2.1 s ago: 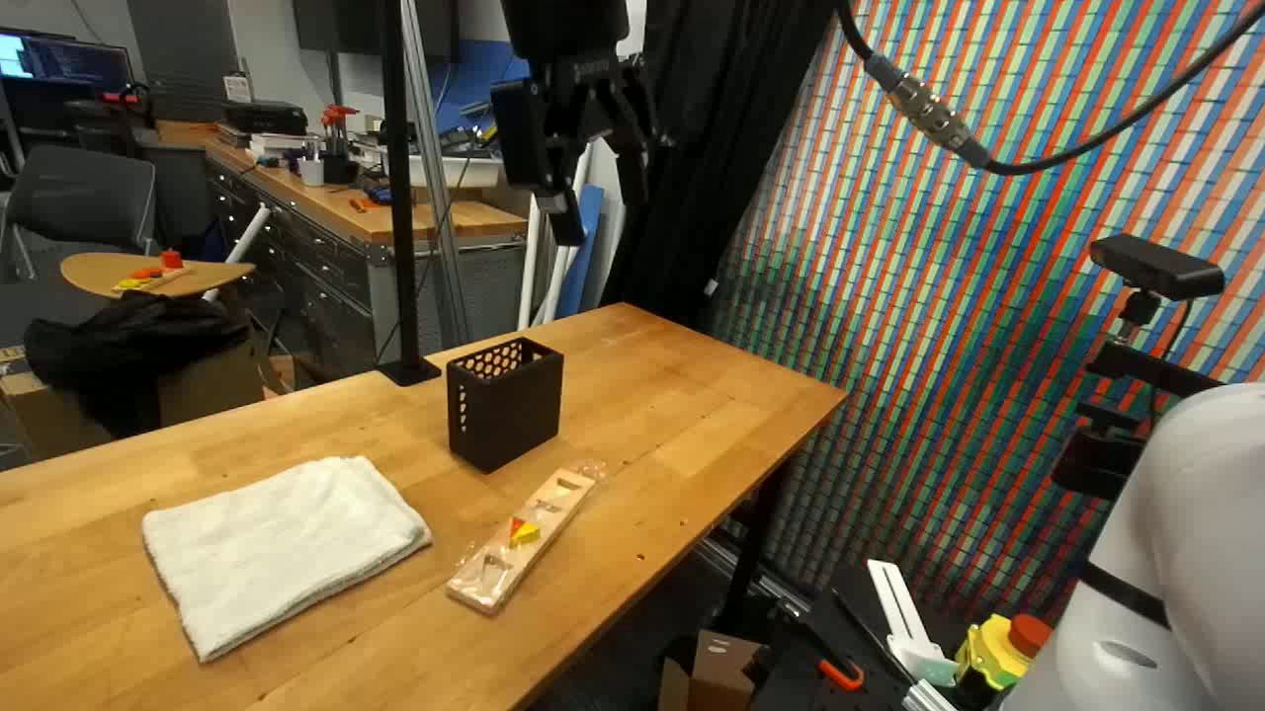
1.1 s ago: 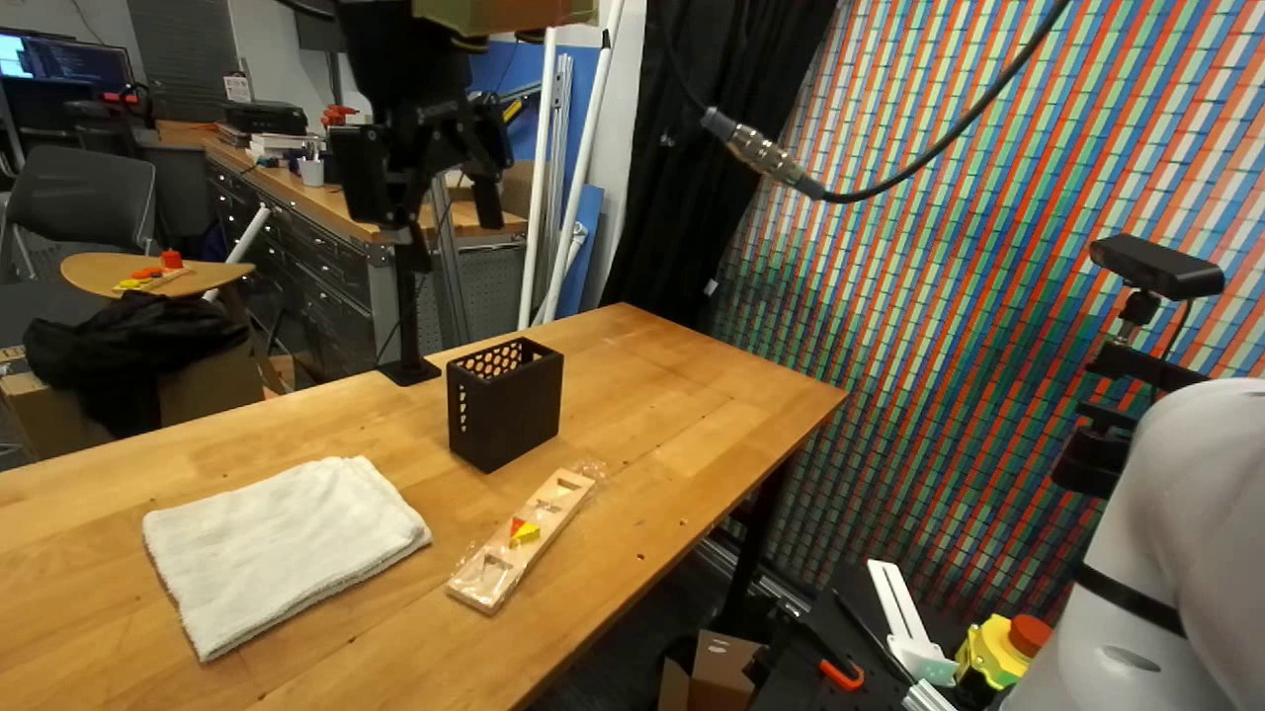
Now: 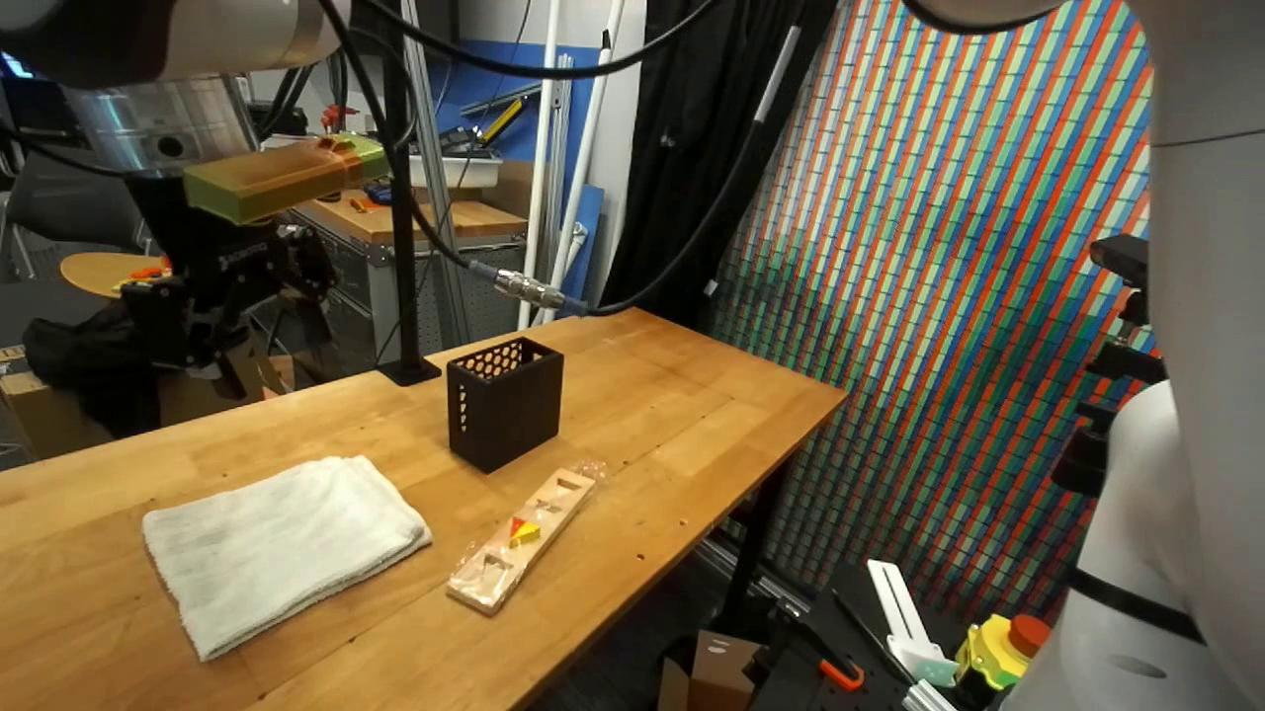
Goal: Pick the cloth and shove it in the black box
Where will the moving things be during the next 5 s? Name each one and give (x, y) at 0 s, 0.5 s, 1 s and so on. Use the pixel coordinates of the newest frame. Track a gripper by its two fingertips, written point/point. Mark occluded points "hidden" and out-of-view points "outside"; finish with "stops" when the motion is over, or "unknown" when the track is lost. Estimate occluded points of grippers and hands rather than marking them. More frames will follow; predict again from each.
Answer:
white cloth: (283, 547) (283, 547) (283, 547) (278, 546) (271, 541) (271, 534) (273, 529) (296, 459) (319, 388) (396, 306) (504, 248)
gripper: (321, 337)/(243, 390) (315, 388)/(242, 442) (322, 443)/(257, 496) (312, 485)/(245, 539) (289, 494)/(245, 528) (271, 502)/(255, 514) (271, 484)/(255, 496) (274, 404)/(256, 415) (294, 324)/(275, 334) (390, 248)/(376, 256) (501, 198)/(492, 203)

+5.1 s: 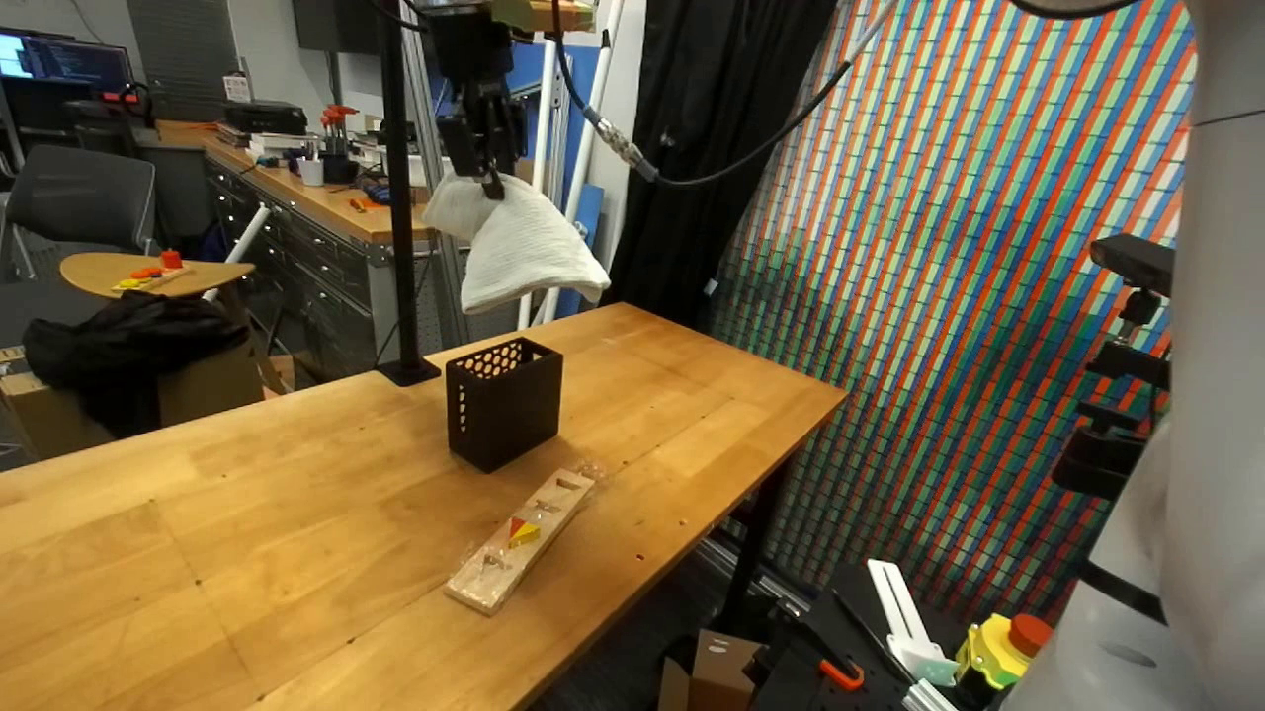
white cloth: (518, 241) (525, 244) (514, 266) (503, 297) (492, 336) (488, 367) (489, 383) (490, 390) (491, 391) (493, 391) (503, 391)
gripper: (510, 196)/(501, 201) (522, 198)/(514, 203) (508, 220)/(500, 225) (500, 253)/(491, 258) (490, 292)/(481, 296) (486, 325)/(476, 330) (500, 353)/(489, 358) (503, 369)/(492, 374) (501, 374)/(490, 378) (502, 376)/(492, 379) (516, 378)/(507, 380)

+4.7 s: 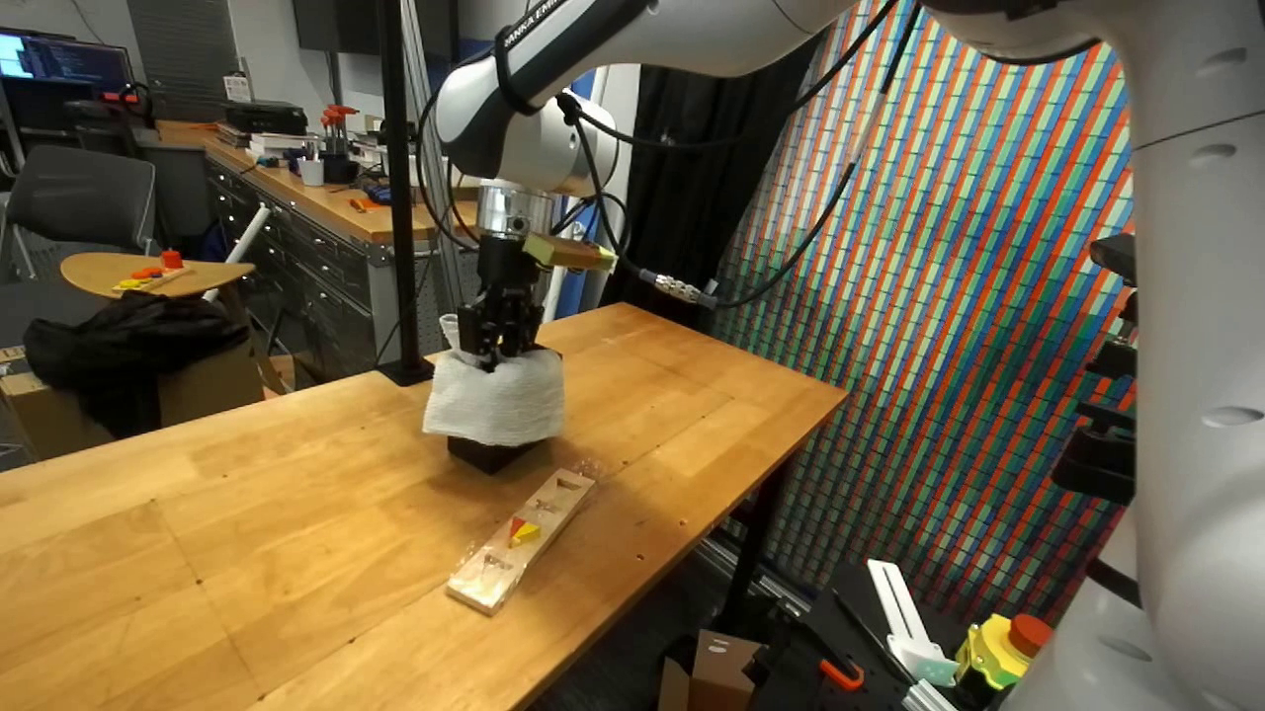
white cloth: (494, 391) (508, 391) stops
gripper: (504, 376)/(494, 379) (522, 380)/(513, 382) (529, 383)/(521, 385) (540, 373)/(531, 375) (546, 352)/(523, 360) (553, 321)/(516, 331) (557, 264)/(533, 274) (520, 241)/(518, 242) (516, 282)/(515, 282) (508, 317)/(507, 318) (506, 345)/(506, 345)

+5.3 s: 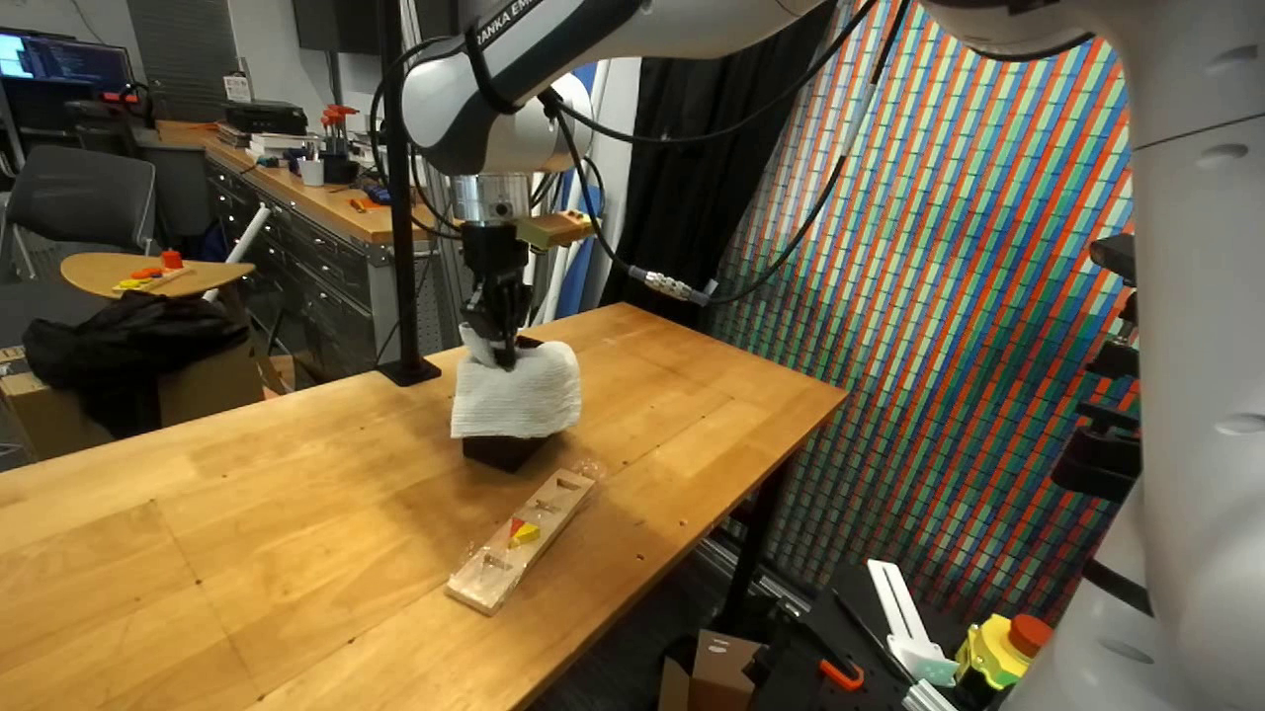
gripper: (508, 361)/(508, 362) (511, 377)/(511, 378) (514, 383)/(514, 383) (517, 386)/(517, 386) (516, 396)/(516, 396) (518, 391)/(518, 392) (510, 335)/(510, 335) (508, 306)/(508, 306) (518, 313)/(518, 313) (518, 309)/(517, 310) (516, 324)/(516, 324)

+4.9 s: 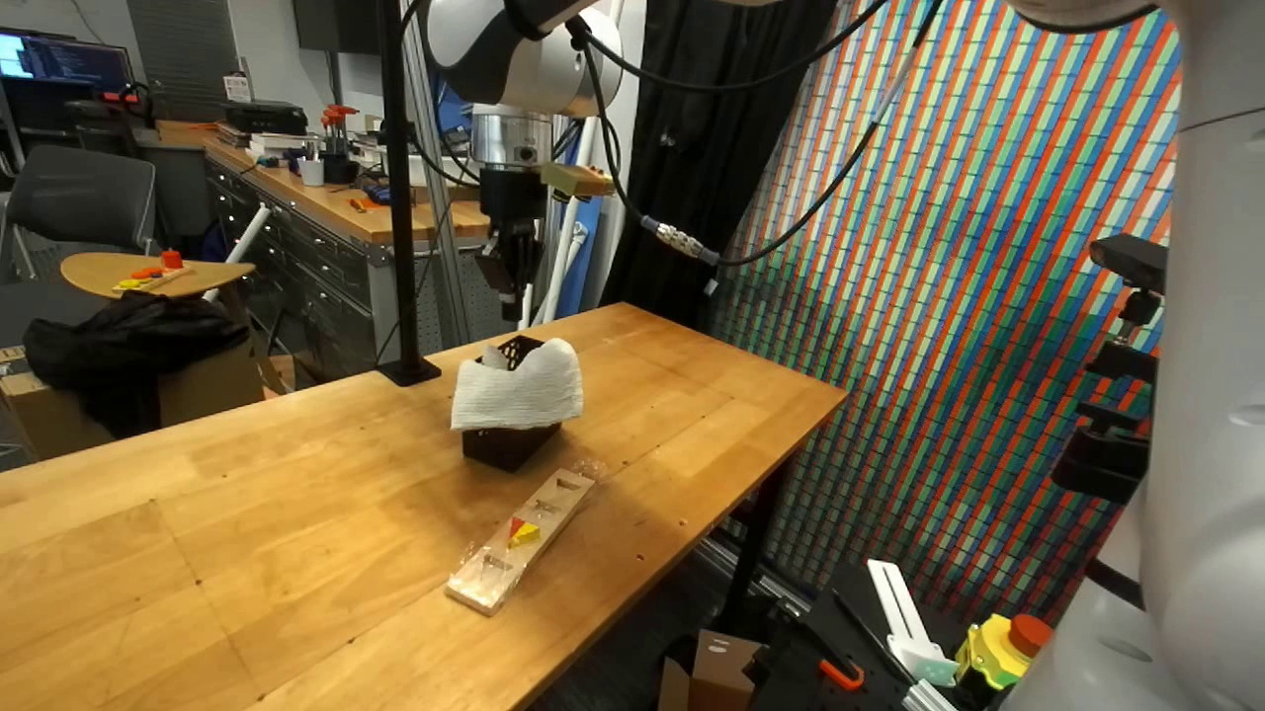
gripper: (516, 318)/(515, 318) (520, 341)/(520, 341) (523, 371)/(523, 371) (525, 396)/(525, 396) (516, 401)/(516, 401) (508, 373)/(508, 373) (519, 330)/(518, 330) (561, 362)/(561, 362) (580, 386)/(574, 388) (589, 382)/(559, 392) (603, 387)/(561, 399)

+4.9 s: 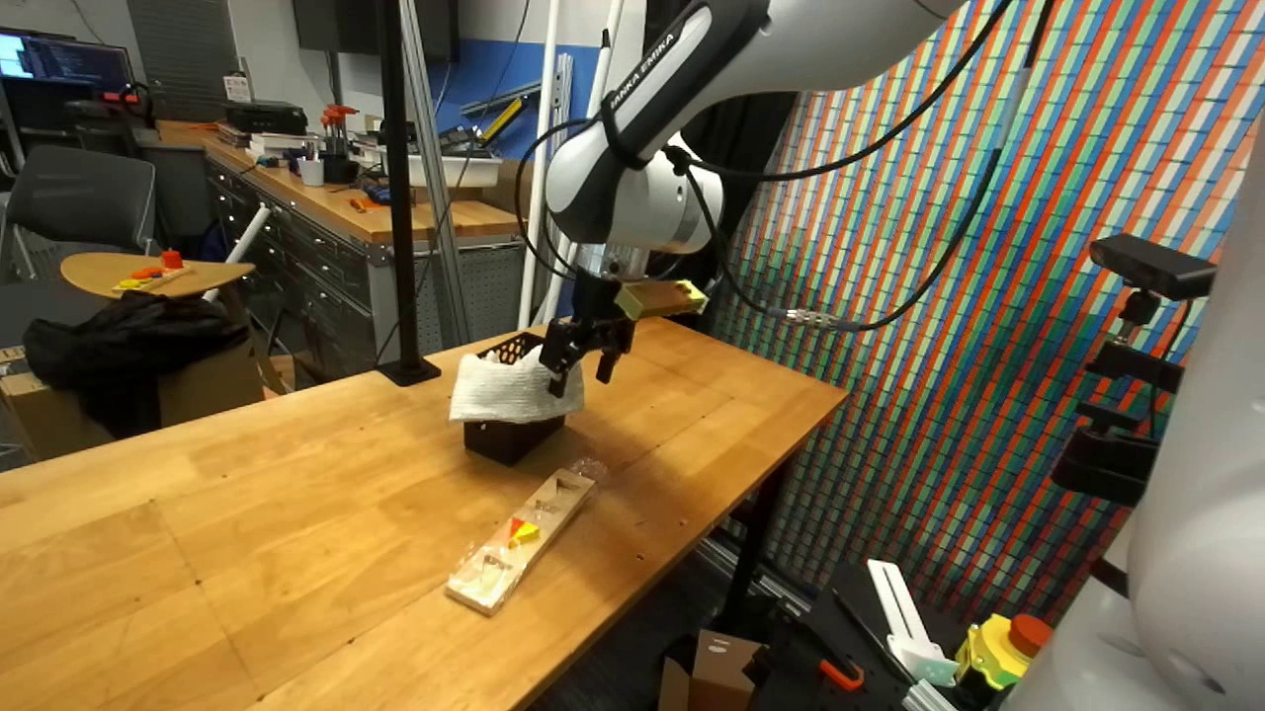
white cloth: (516, 387) (509, 385) (488, 377) (488, 377) (496, 371) (495, 352) (482, 355) stops
gripper: (601, 380)/(559, 394) (590, 392)/(545, 398) (552, 387)/(523, 387) (539, 388)/(536, 388) (548, 356)/(545, 356) (529, 316)/(527, 317) (500, 325)/(498, 326) (510, 330)/(508, 331) (504, 329)/(502, 330) (510, 317)/(508, 318) (499, 338)/(497, 339)

